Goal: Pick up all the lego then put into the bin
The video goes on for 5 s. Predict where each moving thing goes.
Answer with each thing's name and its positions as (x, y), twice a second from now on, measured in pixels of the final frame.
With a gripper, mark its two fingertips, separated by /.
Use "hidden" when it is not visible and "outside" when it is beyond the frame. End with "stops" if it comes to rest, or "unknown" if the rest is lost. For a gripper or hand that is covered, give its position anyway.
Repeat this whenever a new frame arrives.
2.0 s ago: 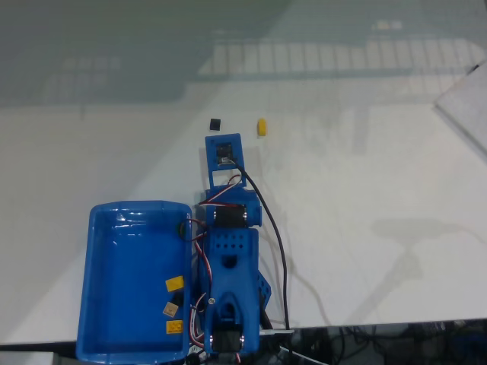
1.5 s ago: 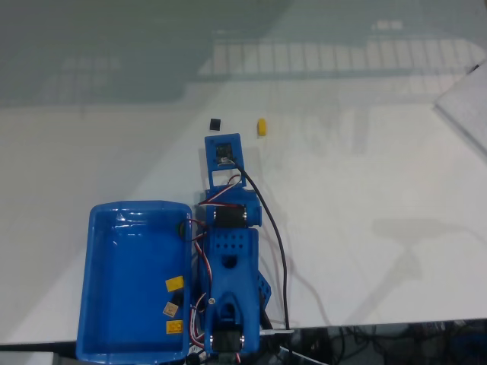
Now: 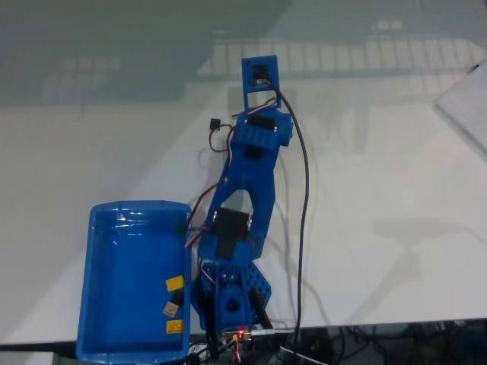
yellow lego brick: hidden hidden hidden hidden hidden (146, 124) hidden (154, 298) stops
gripper: (274, 124)/(253, 126) (279, 120)/(259, 122) (279, 122)/(260, 123) (278, 126)/(269, 127) (275, 123)/(272, 124) (192, 95)/(188, 95) (122, 216)/(119, 218) (138, 259)/(127, 272) (136, 213)/(113, 230) (202, 122)/(178, 126) (225, 120)/(201, 120)

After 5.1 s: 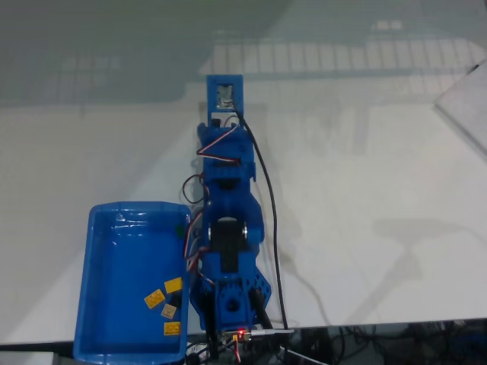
black lego brick: (215, 124) (215, 124) (215, 124) (215, 124) hidden hidden hidden hidden (146, 290) stops
gripper: (230, 122)/(207, 122) (230, 131)/(208, 131) (231, 128)/(209, 127) (228, 124)/(208, 125) (227, 125)/(222, 125) (197, 95)/(191, 95) (132, 190)/(125, 193) (141, 255)/(136, 260) (141, 246)/(119, 267) (185, 132)/(183, 133) (227, 145)/(227, 145)

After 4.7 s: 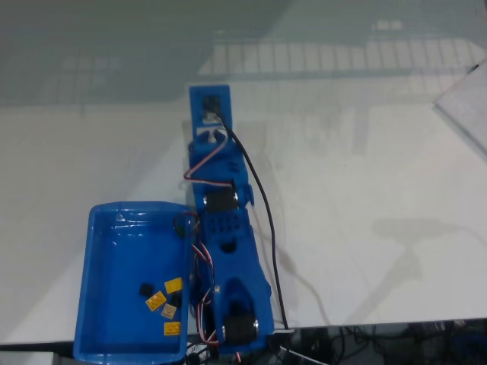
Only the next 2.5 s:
gripper: (214, 131)/(214, 131) (229, 156)/(229, 156) (233, 197)/(233, 197) stops

